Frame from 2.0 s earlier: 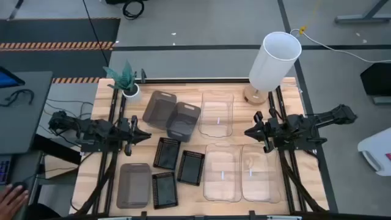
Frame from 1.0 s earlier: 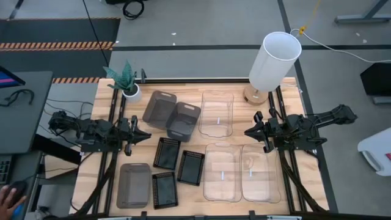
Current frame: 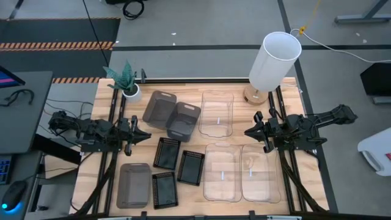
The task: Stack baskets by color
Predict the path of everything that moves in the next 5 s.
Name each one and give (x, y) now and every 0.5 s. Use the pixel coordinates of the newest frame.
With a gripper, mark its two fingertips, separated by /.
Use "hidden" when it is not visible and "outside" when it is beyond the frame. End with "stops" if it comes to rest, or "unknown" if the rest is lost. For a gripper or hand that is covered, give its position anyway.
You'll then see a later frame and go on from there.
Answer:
robot's right gripper: (244, 133)/(244, 132) (244, 133)/(244, 132) (244, 133)/(244, 132) (246, 130)/(246, 128) (243, 119)/(243, 118) (238, 128)/(238, 127) (230, 129)/(230, 127) (220, 131)/(221, 129) (215, 149)/(216, 148) (218, 149)/(218, 144) (217, 148)/(217, 142)

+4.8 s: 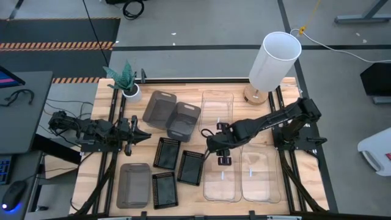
clear plastic bin: (222, 172) (222, 172) (222, 172) (222, 173) (221, 174) (219, 163) (218, 147) (221, 115) (222, 103) (222, 104) (220, 107)
robot's right gripper: (217, 150)/(217, 143) (217, 147)/(217, 141) (219, 148)/(220, 142) (221, 150)/(222, 147) (222, 151)/(222, 151) (220, 146)/(220, 146) (216, 119)/(216, 119) (223, 90)/(223, 90) (225, 79)/(225, 79) (223, 85)/(223, 85) (222, 90)/(222, 90)

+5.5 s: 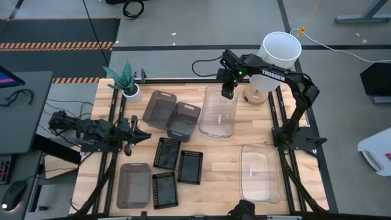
clear plastic bin: (260, 174) (260, 174) (260, 174) (260, 174) (260, 174) (260, 174) (258, 173) (245, 165) (229, 141) (221, 115) (223, 106)
robot's right gripper: (221, 93)/(222, 90) (218, 95)/(220, 90) (232, 123)/(233, 118) (250, 141)/(251, 137) (256, 144)/(259, 138) (256, 150)/(258, 143) (257, 152)/(257, 150) (248, 144)/(248, 144) (232, 109)/(232, 109) (225, 88)/(225, 88) (226, 83)/(226, 83)

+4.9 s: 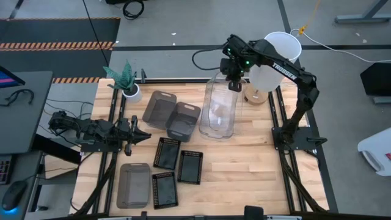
clear plastic bin: (223, 105) (223, 109) (221, 115) (220, 118) stops
robot's left gripper: (150, 135)/(150, 136) (150, 135)/(150, 136) (150, 135)/(150, 136) (150, 135)/(150, 136) (150, 135)/(150, 136) (150, 135)/(150, 137) (150, 135)/(150, 137) (150, 135)/(150, 136) (150, 135)/(150, 136) (148, 128)/(148, 129) (152, 123)/(152, 124)
robot's right gripper: (226, 81)/(226, 81) (223, 90)/(223, 90) (222, 98)/(222, 97) (223, 95)/(224, 91) (189, 102)/(190, 98) (186, 121)/(186, 117) (178, 122)/(177, 117) (184, 136)/(184, 130) (200, 154)/(199, 148) (214, 152)/(214, 146) (225, 153)/(225, 150)

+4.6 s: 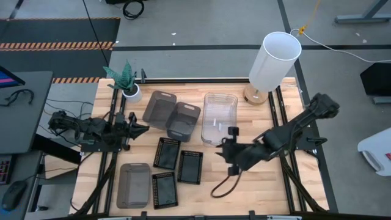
robot's left gripper: (148, 127)/(148, 128) (154, 124)/(154, 124) (159, 121)/(159, 122) (168, 125)/(168, 126) (174, 133)/(173, 134) (178, 119)/(179, 125) (184, 126)/(183, 133) (183, 130)/(182, 136) (183, 134)/(183, 135) (186, 132)/(186, 139) (186, 136)/(185, 141)
robot's right gripper: (216, 153)/(216, 148) (229, 150)/(229, 147) (241, 135)/(241, 135) (241, 135)/(241, 135) (245, 124)/(245, 123) stops

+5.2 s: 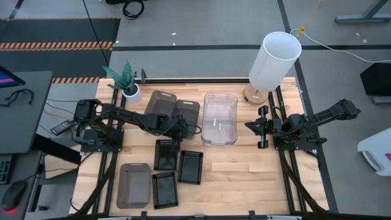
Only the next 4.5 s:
gray plastic basket: (185, 119) (185, 116) (173, 106) (164, 103) (157, 103) (159, 106) (159, 106) (160, 109) stops
robot's left gripper: (186, 135)/(186, 138) (184, 133)/(184, 133) (176, 123)/(176, 123) (161, 122)/(161, 122) (156, 123)/(156, 123) (156, 125)/(156, 125) (156, 124)/(156, 124) (158, 125)/(158, 126) (159, 119)/(158, 125) (151, 143)/(151, 148)

